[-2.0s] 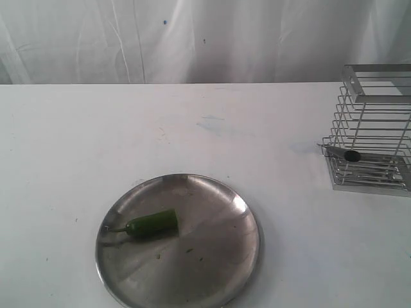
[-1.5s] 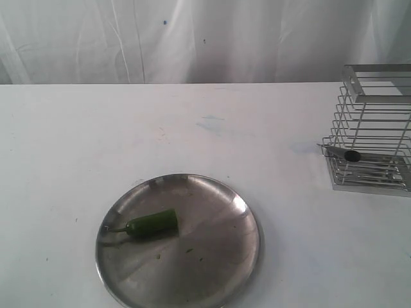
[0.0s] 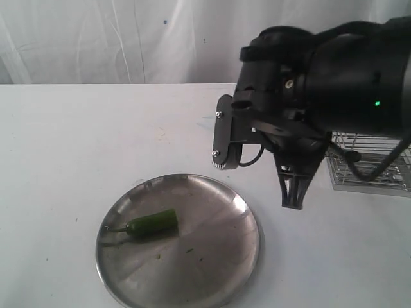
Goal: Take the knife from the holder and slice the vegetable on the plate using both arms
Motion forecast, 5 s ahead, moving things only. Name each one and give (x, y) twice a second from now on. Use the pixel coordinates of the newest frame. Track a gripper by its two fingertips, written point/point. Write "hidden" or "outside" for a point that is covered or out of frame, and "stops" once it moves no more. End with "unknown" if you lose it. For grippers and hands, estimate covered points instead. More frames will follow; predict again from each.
metal wire holder: (374, 130) (374, 130) (374, 130) (374, 130) (374, 130) (373, 132) (367, 141) (360, 139) (362, 133) (370, 128) (379, 128)
robot's right gripper: (308, 152)/(308, 151) (305, 182)/(308, 143) (346, 188)/(357, 150) (354, 184)/(362, 146) (356, 174)/(360, 150) (359, 154)/(361, 141) (339, 163)/(344, 149) (353, 179)/(359, 165) (366, 180)/(376, 169) (354, 142)/(366, 134) (371, 125)/(386, 118)

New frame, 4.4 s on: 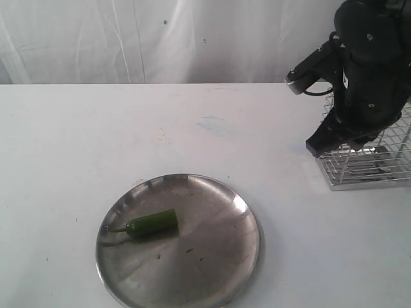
black knife: hidden hidden (326, 83) (256, 149) (270, 191) (249, 187) (253, 175) (257, 162) (244, 153) (246, 191) (247, 227)
green vegetable piece: (149, 224) (149, 224) (149, 224) (149, 224) (149, 224) (149, 224) (156, 220) (163, 217) (168, 214) stops
round metal plate: (178, 242) (178, 242) (178, 242) (178, 242) (178, 242) (178, 242) (184, 238) (190, 234) (195, 232) stops
metal wire holder: (367, 128) (380, 128) (374, 126) stops
robot's right gripper: (352, 149)/(364, 141) (374, 127)/(388, 118) (356, 84)/(373, 79) (271, 158)/(283, 162) (286, 200)/(297, 207) (268, 197)/(279, 201) (256, 187)/(266, 188) (286, 203)/(298, 204) (277, 166)/(284, 173) (304, 210)/(310, 218) (277, 252)/(286, 262)

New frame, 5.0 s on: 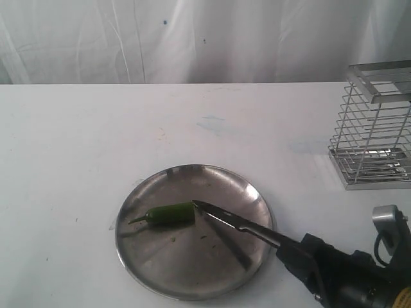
black knife: (247, 227) (245, 237) (245, 246) (247, 249) stops
robot's right gripper: (277, 252)/(286, 262) (278, 270)/(298, 289) (278, 291)/(300, 307) (280, 294)/outside (283, 257)/(299, 269) (316, 211)/(323, 210) (312, 262)/(312, 262) (272, 233)/(272, 233) (282, 248)/(283, 247) (268, 263)/(284, 266) (264, 272)/(281, 278)

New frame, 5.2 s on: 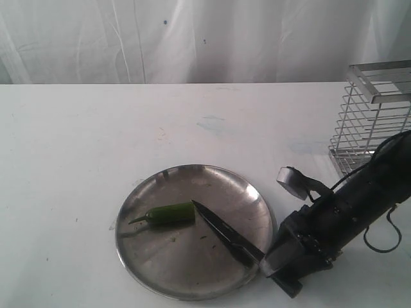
black knife: (247, 249) (251, 241) (255, 233) (251, 203) (240, 170) (228, 159) (231, 157) (240, 158) stops
green vegetable piece: (168, 214) (167, 212) (165, 210) (163, 204) (161, 200) stops
robot's left gripper: outside outside outside outside outside outside outside (28, 143)/(31, 144) (153, 188)/(153, 190) (165, 143)/(166, 145) (150, 178)/(149, 180)
robot's right gripper: (258, 272)/(273, 280) (241, 294)/(252, 300) (255, 293)/(261, 294) (266, 268)/(273, 264) (241, 240)/(248, 236) (236, 216)/(244, 213) (226, 218)/(233, 214) (247, 218)/(255, 214) (248, 213)/(256, 210) stops

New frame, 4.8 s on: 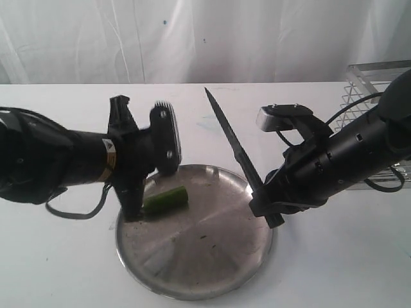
black knife: (243, 157) (243, 157) (243, 157) (243, 157) (263, 168) (267, 176) (258, 177) (258, 172) (250, 176) (224, 209) (216, 230)
green vegetable piece: (162, 201) (162, 201) (162, 201) (162, 201) (162, 201) (164, 200) (166, 200) (171, 212) stops
robot's left gripper: (159, 157)/(159, 159) (206, 194)/(205, 197) (178, 137)/(179, 141) (103, 193)/(104, 196) (152, 183)/(155, 220) (146, 180)/(154, 213) (151, 193)/(158, 210) (153, 210)/(164, 232) (151, 152)/(167, 177) (166, 130)/(168, 132) (158, 149)/(159, 150)
robot's right gripper: (248, 213)/(256, 210) (247, 213)/(255, 209) (247, 212)/(255, 209) (247, 212)/(255, 209) (262, 222)/(271, 219) (276, 231)/(285, 226) (273, 230)/(283, 225) (273, 224)/(282, 219) (266, 229)/(275, 224) (244, 268)/(255, 261) (236, 284)/(247, 277)

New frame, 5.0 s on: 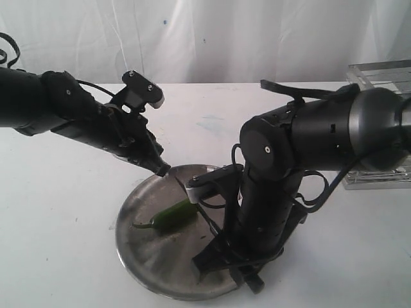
black knife: (216, 230) (213, 230) (211, 228) (208, 225) (208, 225) (209, 224) (209, 228) (209, 234) (211, 235) (213, 237) (217, 236)
robot's left gripper: (158, 149)/(159, 150) (185, 162)/(187, 163) (185, 182)/(187, 183) (188, 175)/(190, 175) (191, 176)/(192, 176) (190, 175)/(191, 176) (190, 190)/(192, 191) (190, 192)/(191, 192) (190, 162)/(192, 163) (190, 186)/(191, 186) (187, 194)/(188, 194)
robot's right gripper: (236, 284)/(247, 277) (231, 285)/(242, 278) (226, 279)/(238, 273) (219, 269)/(231, 263) (219, 268)/(231, 263) (220, 267)/(231, 262) (223, 266)/(234, 260) (226, 281)/(238, 275) (230, 284)/(241, 278) (231, 286)/(242, 280) (238, 284)/(249, 277)

